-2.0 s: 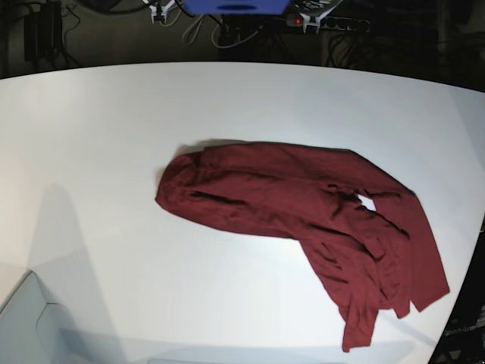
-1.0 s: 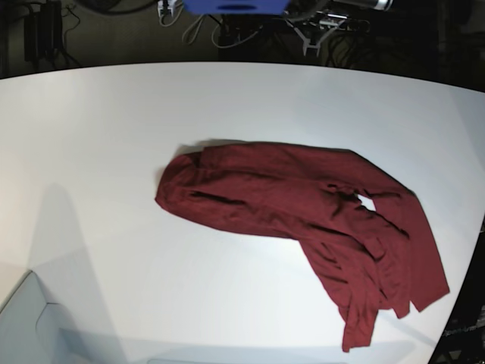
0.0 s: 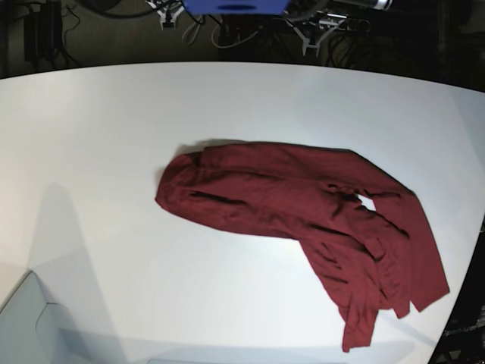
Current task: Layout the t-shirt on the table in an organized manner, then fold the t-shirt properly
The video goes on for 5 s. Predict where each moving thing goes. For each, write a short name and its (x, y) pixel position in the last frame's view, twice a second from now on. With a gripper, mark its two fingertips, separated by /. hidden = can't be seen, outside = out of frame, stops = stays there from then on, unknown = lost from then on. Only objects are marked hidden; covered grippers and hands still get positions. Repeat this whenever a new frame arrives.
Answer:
robot's left gripper: (303, 24)/(303, 24) (303, 24)/(303, 24) (303, 24)/(303, 24) (303, 24)/(303, 24) (303, 8)/(303, 8) (319, 15)/(319, 15) outside (344, 7)/(344, 7) (354, 24)/(353, 24) (383, 65)/(383, 65) (422, 125)/(422, 125)
robot's right gripper: outside outside outside outside outside outside outside outside (99, 11)/(99, 11) (115, 83)/(114, 83) (172, 160)/(150, 160)

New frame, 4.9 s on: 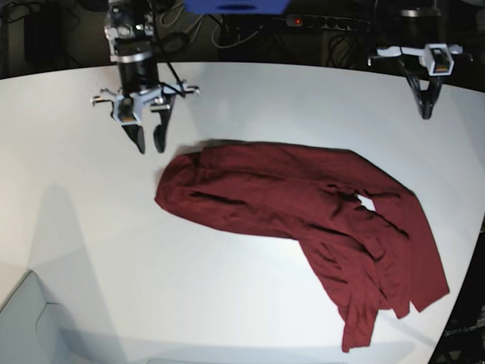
dark red long-sleeved t-shirt: (318, 217) (318, 217) (318, 217) (318, 217) (318, 217) (318, 217) (316, 214) (312, 209) (300, 205) (288, 202) (274, 201)
robot's left gripper: (422, 115)/(422, 115) (447, 157)/(447, 157) (443, 154)/(443, 154) (447, 143)/(447, 143) (446, 144)/(446, 144) (447, 145)/(447, 145) (447, 145)/(447, 145) (451, 162)/(451, 162) (452, 159)/(435, 167) (456, 183)/(434, 194) (428, 199)/(406, 207)
robot's right gripper: (160, 150)/(144, 151) (208, 184)/(186, 186) (205, 157)/(185, 161) (204, 158)/(183, 162) (219, 167)/(198, 172) (218, 167)/(198, 171) (209, 164)/(207, 164) (204, 135)/(202, 136) (179, 129)/(177, 129) (117, 134)/(115, 134) (103, 141)/(101, 141)

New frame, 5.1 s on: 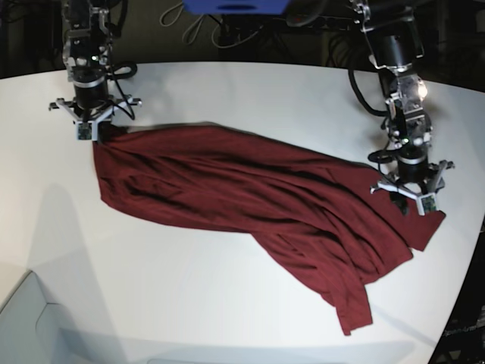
dark red long-sleeved t-shirt: (271, 200) (272, 199) (273, 196) (272, 191) (271, 188) (271, 188) (271, 188) (271, 188) (271, 186) (273, 180) (275, 174)
robot's left gripper: (422, 209)/(403, 214) (406, 212)/(403, 213) (424, 164)/(421, 164) (440, 162)/(437, 163) (439, 206)/(434, 208) (411, 231)/(391, 238) (392, 231)/(377, 236) (392, 220)/(391, 221) (406, 200)/(405, 201) (434, 181)/(433, 181) (437, 178)/(435, 179)
robot's right gripper: (103, 141)/(101, 141) (102, 140)/(100, 140) (101, 141)/(100, 141) (101, 130)/(99, 130) (103, 123)/(101, 123) (103, 124)/(101, 124) (102, 125)/(101, 125) (96, 133)/(94, 133) (96, 132)/(94, 132) (96, 128)/(95, 128) (104, 122)/(102, 122)

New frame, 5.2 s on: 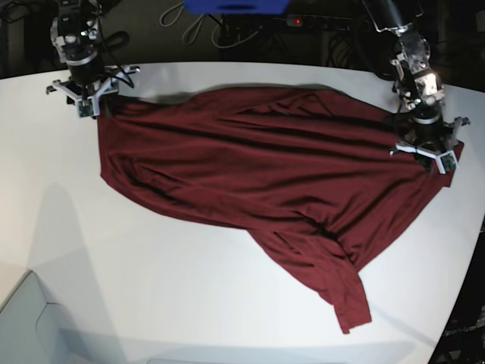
dark red long-sleeved t-shirt: (276, 171) (276, 171) (276, 171) (276, 171) (276, 171) (269, 172) (262, 172) (261, 172) (264, 169) stops
robot's left gripper: (438, 170)/(429, 174) (453, 182)/(439, 188) (458, 190)/(443, 196) (455, 207)/(440, 213) (421, 216)/(407, 221) (421, 198)/(408, 203) (429, 199)/(415, 204) (379, 244)/(363, 246) (395, 233)/(381, 233) (415, 211)/(400, 211) (432, 228)/(417, 229)
robot's right gripper: (113, 116)/(100, 118) (96, 148)/(71, 151) (108, 185)/(84, 189) (123, 210)/(100, 216) (140, 203)/(119, 209) (104, 209)/(84, 211) (85, 224)/(64, 222) (129, 200)/(107, 203) (121, 180)/(99, 182) (143, 165)/(121, 171) (139, 180)/(116, 187)

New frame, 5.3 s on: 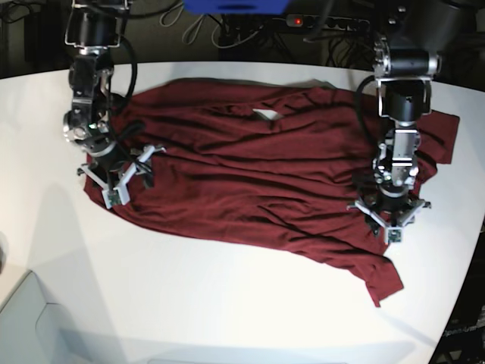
dark red long-sleeved t-shirt: (268, 167) (274, 161) (276, 159) (276, 159) (276, 159) (276, 159) (275, 160) (268, 163) (261, 165) stops
robot's left gripper: (393, 240)/(379, 240) (419, 217)/(406, 216) (424, 220)/(410, 220) (434, 249)/(416, 253) (419, 220)/(396, 223) (414, 200)/(392, 204) (413, 200)/(391, 203) (412, 197)/(390, 200) (413, 198)/(391, 201) (415, 228)/(390, 232) (399, 238)/(376, 242)
robot's right gripper: (152, 188)/(129, 193) (151, 155)/(129, 161) (149, 170)/(125, 178) (157, 183)/(133, 193) (176, 217)/(151, 232) (178, 215)/(154, 228) (171, 217)/(163, 220) (113, 230)/(112, 230) (103, 234)/(102, 234) (108, 226)/(99, 225) (109, 222)/(99, 221)

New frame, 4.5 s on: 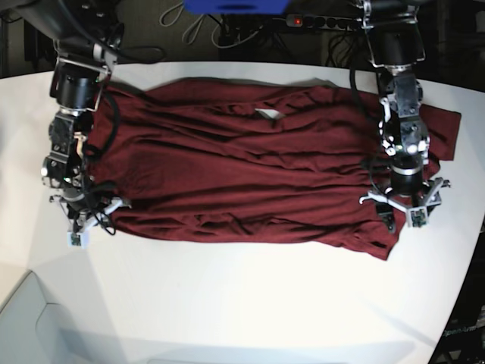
robot's left gripper: (415, 228)/(390, 232) (399, 238)/(376, 242) (393, 232)/(375, 235) (385, 250)/(384, 250) (378, 293)/(377, 293) (371, 310)/(370, 310) (396, 303)/(373, 310) (383, 244)/(375, 246) (388, 234)/(384, 234) (393, 241)/(389, 242) (402, 260)/(398, 261)
robot's right gripper: (108, 226)/(99, 225) (109, 222)/(99, 221) (108, 222)/(98, 221) (108, 222)/(98, 221) (106, 232)/(95, 231) (99, 240)/(88, 239) (105, 223)/(93, 222) (108, 212)/(96, 211) (136, 205)/(125, 206) (127, 173)/(116, 175) (129, 205)/(117, 209)

